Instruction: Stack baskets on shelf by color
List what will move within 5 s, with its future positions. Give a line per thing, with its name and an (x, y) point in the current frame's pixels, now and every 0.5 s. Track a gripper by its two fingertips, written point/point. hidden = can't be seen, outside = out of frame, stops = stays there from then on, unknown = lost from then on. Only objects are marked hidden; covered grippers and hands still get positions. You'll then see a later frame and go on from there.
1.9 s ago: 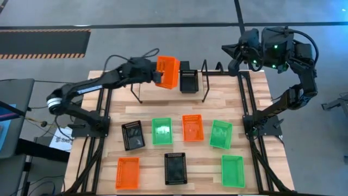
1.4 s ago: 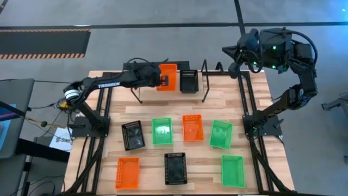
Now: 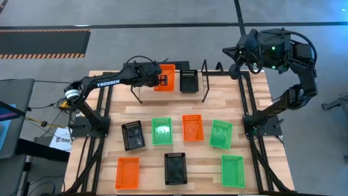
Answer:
robot's left gripper: (157, 82)/(157, 82) (158, 82)/(158, 82) (160, 87)/(160, 87) (158, 86)/(158, 86) (157, 86)/(157, 86) (159, 85)/(163, 85) (159, 80)/(164, 81) (160, 76)/(164, 78) (143, 90)/(147, 92) (146, 97)/(151, 99) (152, 110)/(157, 112)

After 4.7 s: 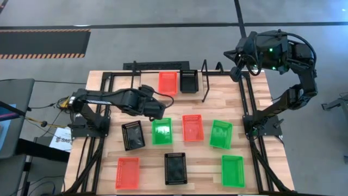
green plastic basket: (162, 131) (162, 131) (162, 131) (162, 131) (162, 131) (162, 131) (162, 131) (164, 132) (165, 135) (162, 110) (157, 97)
robot's left gripper: (148, 101)/(153, 102) (153, 116)/(157, 118) (153, 118)/(157, 120) (139, 108)/(144, 109) (147, 119)/(151, 119) (149, 128)/(153, 128) (151, 126)/(155, 126) (152, 128)/(156, 128) (157, 128)/(157, 128) (155, 105)/(155, 105) (143, 81)/(143, 81)
robot's right gripper: (223, 54)/(223, 54) (223, 54)/(223, 54) (224, 56)/(224, 56) (224, 56)/(224, 56) (221, 53)/(221, 53) (213, 56)/(213, 56) stops

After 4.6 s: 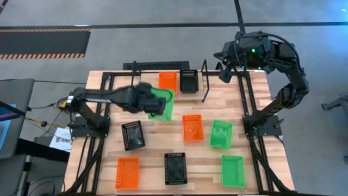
green plastic basket: (162, 104) (156, 96) (151, 88) (151, 85) (153, 85) (154, 84) (152, 81) stops
robot's left gripper: (151, 96)/(151, 96) (141, 80)/(141, 80) (142, 78)/(142, 78) (142, 79)/(142, 79) (147, 81)/(147, 81) (146, 79)/(146, 79) (143, 77)/(143, 77) stops

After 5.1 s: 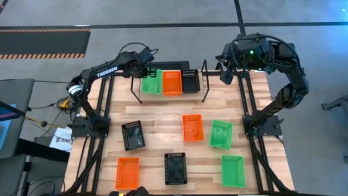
robot's left gripper: (144, 77)/(144, 77) (145, 81)/(145, 81) (144, 79)/(146, 79) (147, 73)/(151, 74) (154, 67)/(158, 70) (139, 98)/(143, 101) (134, 109)/(138, 111) (137, 112)/(140, 116) (144, 113)/(147, 118) stops
robot's right gripper: (215, 59)/(215, 58) (215, 59)/(215, 58) (215, 59)/(215, 58) (215, 59)/(215, 58) (218, 63)/(218, 62) (216, 71)/(216, 71) (219, 101)/(219, 101) (222, 126)/(222, 126) (220, 133)/(221, 133) (204, 124)/(206, 124) (199, 124)/(205, 121)

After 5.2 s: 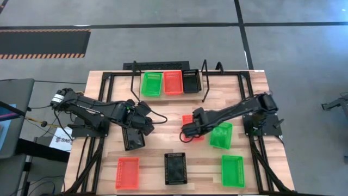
orange plastic basket: (192, 128) (192, 128) (192, 128) (188, 130) (184, 124) (180, 88) (173, 73) (172, 77) stops
robot's right gripper: (200, 126)/(207, 122) (197, 126)/(204, 122) (196, 131)/(203, 127) (199, 128)/(199, 128) (189, 122)/(189, 122) (189, 81)/(189, 81) (179, 72)/(179, 72) (178, 79)/(178, 79) stops

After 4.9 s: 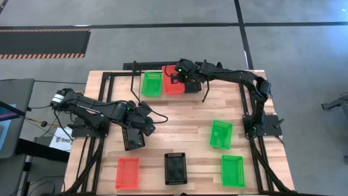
robot's right gripper: (180, 78)/(180, 78) (180, 76)/(180, 76) (178, 81)/(178, 81) (176, 80)/(178, 80) (171, 72)/(174, 71) (178, 70)/(181, 68) (195, 103)/(198, 99) (191, 140)/(195, 137) (188, 169)/(193, 168) (183, 168)/(191, 164) (181, 165)/(190, 161)

